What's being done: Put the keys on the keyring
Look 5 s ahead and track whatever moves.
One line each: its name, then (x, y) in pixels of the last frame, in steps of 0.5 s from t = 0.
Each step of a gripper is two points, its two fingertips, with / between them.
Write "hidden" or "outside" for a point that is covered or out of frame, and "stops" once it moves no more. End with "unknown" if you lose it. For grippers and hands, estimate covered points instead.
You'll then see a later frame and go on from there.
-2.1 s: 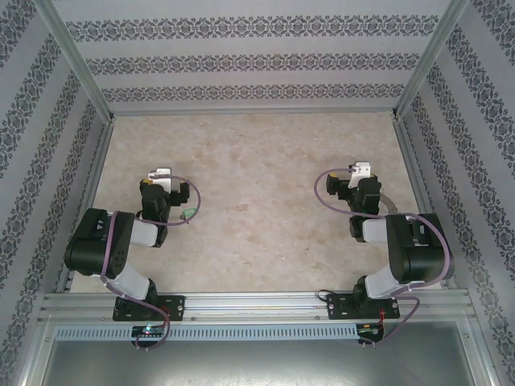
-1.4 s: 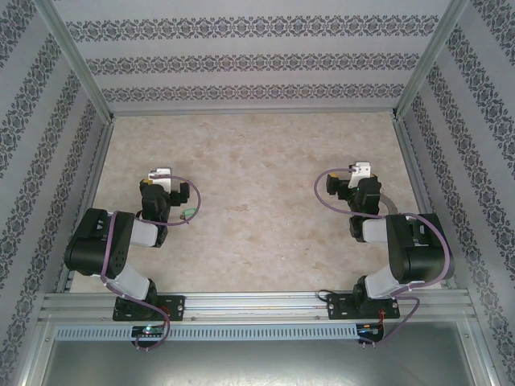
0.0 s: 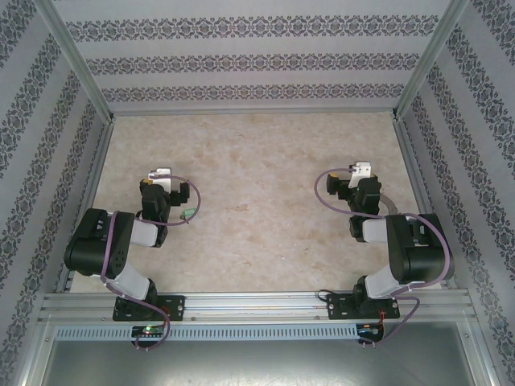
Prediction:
metal disc with keyrings: (376, 211) (376, 211) (376, 211) (376, 211) (375, 211) (373, 211) (365, 212) (361, 212) (361, 212) (360, 212) (348, 210)
robot's left gripper: (153, 179)/(181, 180) (146, 165)/(175, 163) (207, 184)/(229, 182) (215, 188)/(236, 190) (212, 186)/(233, 188) (212, 187)/(232, 189) (211, 188)/(232, 190) (211, 189)/(232, 190) (210, 185)/(231, 188) (208, 184)/(229, 187) (206, 182)/(228, 186)
robot's right gripper: (335, 173)/(362, 174) (350, 162)/(379, 168) (349, 184)/(377, 192) (341, 195)/(366, 205) (341, 201)/(363, 210) (337, 204)/(358, 214) (321, 205)/(342, 213) (308, 195)/(331, 199) (328, 194)/(354, 200) (324, 199)/(349, 205) (312, 199)/(338, 204)

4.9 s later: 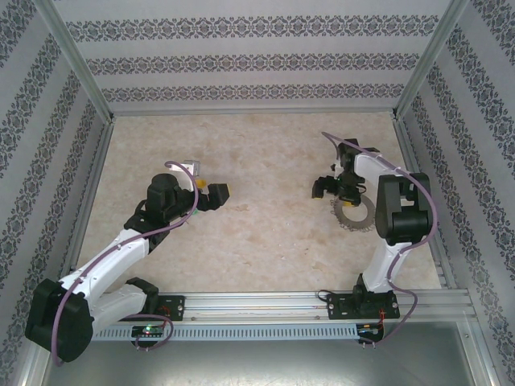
metal disc with keyrings: (355, 211) (319, 209) (314, 209) (314, 209) (314, 209) (314, 209) (313, 208) (313, 209) stops
robot's left gripper: (206, 182)/(228, 186) (207, 184)/(228, 187) (203, 189)/(227, 191) (201, 194)/(224, 194) stops
robot's right gripper: (317, 199)/(342, 205) (283, 201)/(307, 204) (274, 192)/(298, 194) (284, 197)/(299, 194) (285, 203)/(297, 200) (286, 204)/(296, 202) (289, 203)/(294, 201) (288, 206)/(294, 203) (285, 207)/(292, 205) stops

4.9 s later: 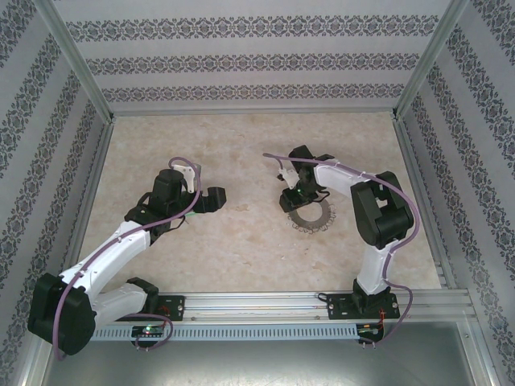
metal disc with keyrings: (310, 211) (307, 211) (307, 211) (286, 211) (236, 211) (235, 217) (235, 223) (238, 227) (247, 231) (255, 234) (255, 239)
robot's left gripper: (200, 192)/(224, 193) (199, 192)/(223, 193) (199, 193)/(223, 194) (198, 192)/(222, 193) (217, 188)/(228, 195) (235, 204)/(238, 213) (239, 208)/(241, 217) (241, 210)/(245, 222) (246, 214)/(248, 222) (249, 222)/(249, 223) (247, 228)/(247, 228)
robot's right gripper: (285, 209)/(294, 206) (284, 208)/(289, 206) (289, 209)/(290, 208) (284, 208)/(285, 207) (259, 202)/(259, 202) (246, 208)/(246, 208) (247, 213)/(247, 213) (251, 218)/(251, 218) (253, 223)/(253, 223) (253, 223)/(253, 223) (258, 228)/(258, 222)

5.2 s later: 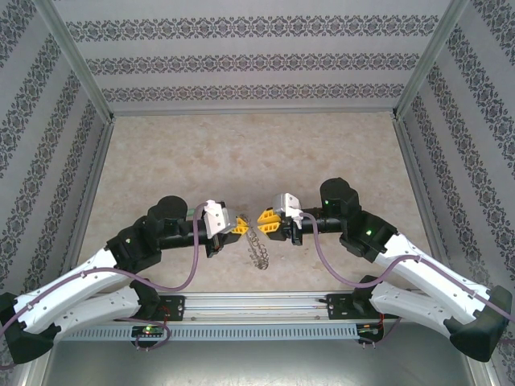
robot's left gripper: (248, 228)/(248, 229) (250, 228)/(250, 229) (250, 229)/(250, 229) (250, 229)/(250, 230) (240, 206)/(250, 233) (243, 214)/(248, 233) (250, 221)/(252, 230) (249, 228)/(250, 229) stops

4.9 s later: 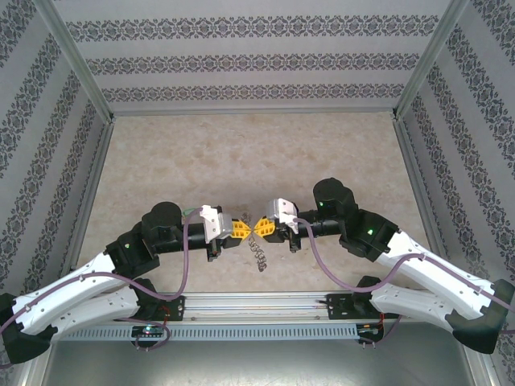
metal disc with keyrings: (254, 242) (255, 242) (251, 244) (248, 244) (254, 258) (249, 263) stops
robot's left gripper: (251, 232)/(251, 232) (244, 222)/(247, 232) (246, 226)/(247, 232) (247, 227)/(248, 235) (250, 233)/(250, 234) (239, 226)/(242, 231) (208, 220)/(216, 222) (189, 216)/(199, 216) (180, 211)/(191, 210) (177, 210)/(188, 211) (176, 209)/(187, 210)
robot's right gripper: (255, 232)/(255, 231) (258, 232)/(258, 231) (256, 230)/(256, 230) (255, 231)/(255, 230) (254, 229)/(254, 229) (264, 226)/(270, 209) (256, 237)/(265, 222) (230, 246)/(240, 236) (222, 252)/(229, 246) (225, 255)/(230, 250) (227, 256)/(231, 253)

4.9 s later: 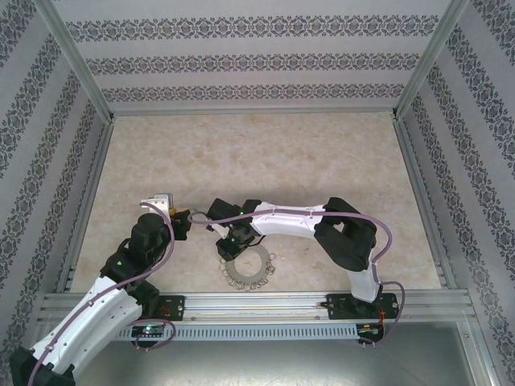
metal disc with keyrings: (248, 263) (248, 263) (249, 263) (233, 240) (233, 236) (232, 239) (243, 237) (249, 236) (247, 238) (242, 235) (237, 233)
robot's left gripper: (176, 210)/(187, 210) (174, 209)/(185, 209) (174, 208)/(185, 209) (195, 205)/(202, 207) (214, 203)/(217, 209) (226, 214)/(227, 219) (238, 226)/(239, 229) (236, 224)/(236, 227) (236, 220)/(237, 225) (239, 222)/(240, 228) (238, 223)/(239, 229)
robot's right gripper: (227, 256)/(231, 252) (226, 258)/(230, 255) (228, 256)/(229, 256) (235, 236)/(235, 235) (243, 223)/(243, 222) (243, 226)/(243, 225) (243, 225)/(243, 224) stops

